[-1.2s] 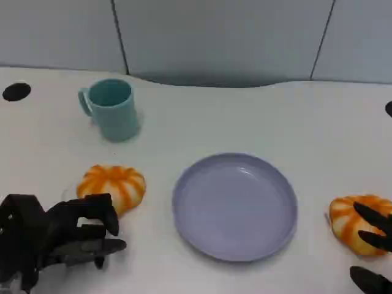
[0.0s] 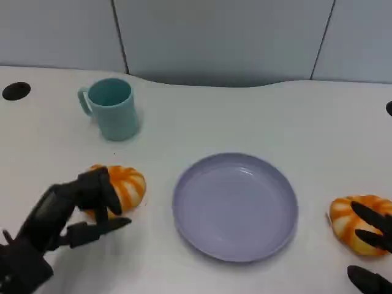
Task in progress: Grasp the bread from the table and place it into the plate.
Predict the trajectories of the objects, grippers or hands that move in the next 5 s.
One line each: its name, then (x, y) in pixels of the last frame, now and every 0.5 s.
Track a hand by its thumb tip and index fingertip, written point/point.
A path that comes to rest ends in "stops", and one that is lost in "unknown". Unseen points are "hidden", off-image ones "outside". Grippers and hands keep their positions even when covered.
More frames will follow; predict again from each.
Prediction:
orange striped ring bread: (111, 192) (111, 192) (111, 192) (111, 192) (111, 192) (111, 192) (110, 193) (106, 196) (103, 195) (101, 184) (116, 172)
left black robot hand: (130, 221)/(119, 214) (111, 208)/(127, 181) (103, 210)/(142, 160) (109, 209)/(142, 165) (113, 212)/(146, 172) (116, 214)/(143, 172) (116, 212)/(136, 173) (117, 213)/(132, 177) (117, 210)/(130, 174) (115, 200)/(131, 163) (125, 193)/(145, 153)
right black robot hand: (349, 269)/(352, 203) (341, 267)/(345, 202) (340, 267)/(344, 202) (339, 267)/(343, 201) (341, 268)/(345, 201) (344, 268)/(351, 198) (350, 265)/(357, 194) (353, 261)/(361, 190) (352, 259)/(360, 188) (350, 258)/(359, 187) (349, 257)/(357, 187)

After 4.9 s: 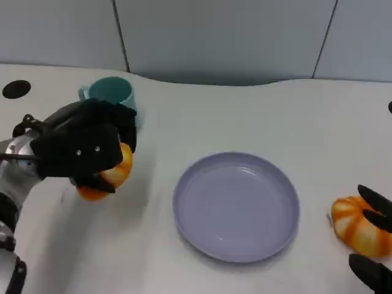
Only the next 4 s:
orange striped ring bread: (103, 171) (167, 176) (201, 180) (216, 185) (218, 192) (230, 223) stops
left black robot hand: (115, 190)/(132, 151) (168, 204)/(196, 159) (200, 204)/(234, 170) (214, 207)/(253, 179) (216, 210)/(259, 185) (217, 204)/(262, 177) (192, 167)/(239, 129) (127, 173)/(158, 127) (119, 220)/(133, 191)
right black robot hand: (350, 257)/(358, 186) (345, 258)/(353, 191) (341, 259)/(347, 195) (338, 259)/(344, 196) (337, 258)/(344, 195) (337, 258)/(345, 194) (339, 258)/(346, 196) (343, 262)/(350, 200) (353, 264)/(359, 201)

